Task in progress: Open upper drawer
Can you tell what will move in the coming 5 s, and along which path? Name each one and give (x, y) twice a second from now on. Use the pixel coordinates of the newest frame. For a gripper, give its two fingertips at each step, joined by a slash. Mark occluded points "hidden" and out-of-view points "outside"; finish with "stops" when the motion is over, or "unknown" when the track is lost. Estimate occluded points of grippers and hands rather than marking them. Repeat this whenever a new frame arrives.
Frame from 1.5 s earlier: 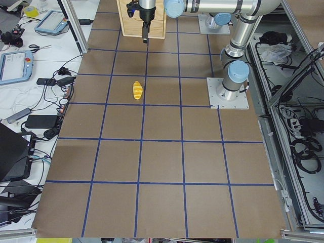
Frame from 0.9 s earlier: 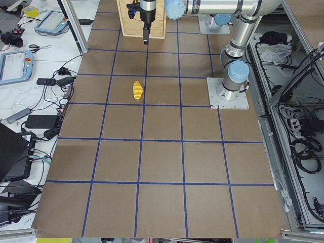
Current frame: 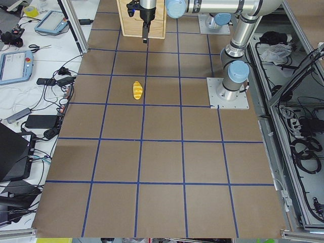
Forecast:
black gripper: (145, 43)/(145, 39) (142, 40)/(143, 37) (140, 37)/(140, 34) (138, 33)/(139, 30) (138, 27)/(139, 25) (139, 24)/(140, 21) (140, 20)/(141, 18) (141, 19)/(142, 17) stops

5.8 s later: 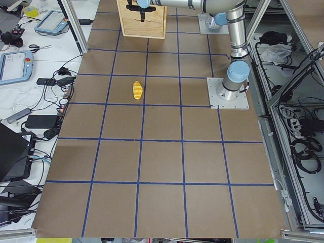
wooden drawer with black handle: (142, 9) (141, 10) (141, 11) (140, 12) (140, 14) (139, 15) (139, 17) (139, 18) stops
black gripper: (142, 22)/(143, 19) (141, 23)/(142, 21) (140, 25)/(140, 22) (139, 26)/(139, 23) (138, 29)/(138, 25) (136, 31)/(137, 27) (136, 33)/(136, 29) (136, 34)/(137, 30) (137, 35)/(137, 31) (137, 35)/(137, 31) (139, 31)/(139, 28)

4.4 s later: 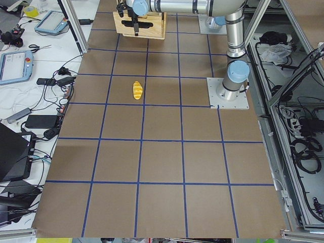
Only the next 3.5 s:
black gripper: (137, 35)/(137, 32) (139, 31)/(138, 28) (140, 27)/(140, 24) (141, 27)/(141, 23) (140, 34)/(139, 31) (138, 42)/(137, 38) (140, 44)/(140, 40) (143, 43)/(143, 39)

